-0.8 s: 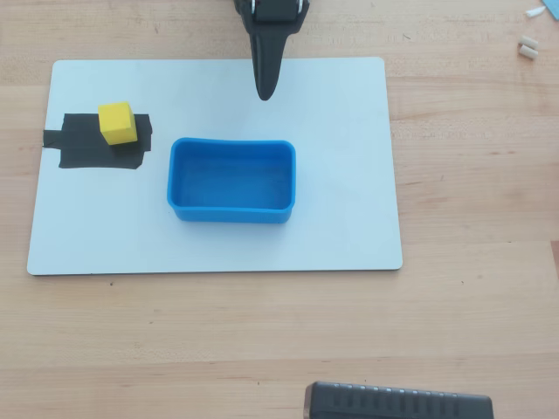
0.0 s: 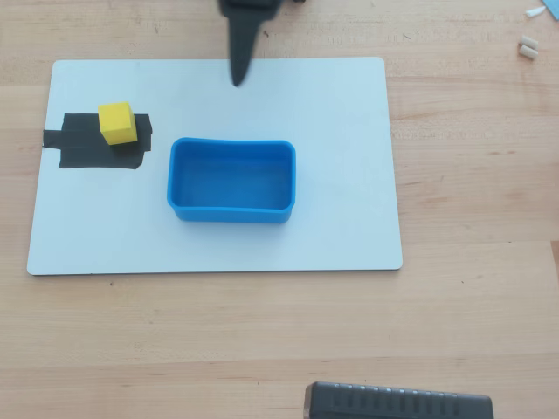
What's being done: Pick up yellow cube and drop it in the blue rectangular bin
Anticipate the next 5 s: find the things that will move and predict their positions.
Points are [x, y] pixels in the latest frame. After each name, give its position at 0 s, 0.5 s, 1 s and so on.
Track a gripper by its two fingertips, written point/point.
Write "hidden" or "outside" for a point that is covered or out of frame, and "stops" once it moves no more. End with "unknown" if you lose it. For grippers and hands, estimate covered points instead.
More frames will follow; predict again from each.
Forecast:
yellow cube: [118, 123] [118, 123] [118, 123] [118, 123] [118, 123] [126, 117] [165, 99] [215, 101] [236, 138] [258, 175] [266, 190]
gripper: [236, 85]/[236, 85] [135, 65]/[135, 65] [109, 92]/[109, 92] [109, 94]/[111, 125] [120, 100]/[123, 143] [120, 108]/[122, 132] [167, 77]/[167, 103] [241, 92]/[243, 118] [255, 147]/[258, 172] [255, 158]/[259, 189] [267, 99]/[269, 107]

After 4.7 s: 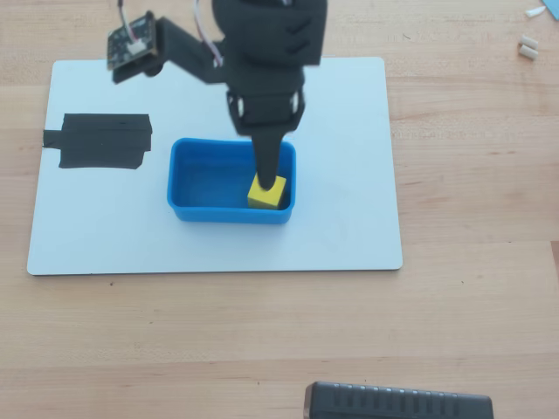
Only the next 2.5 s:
gripper: [262, 147]/[268, 186] [271, 78]/[271, 78] [271, 99]/[271, 99] stops

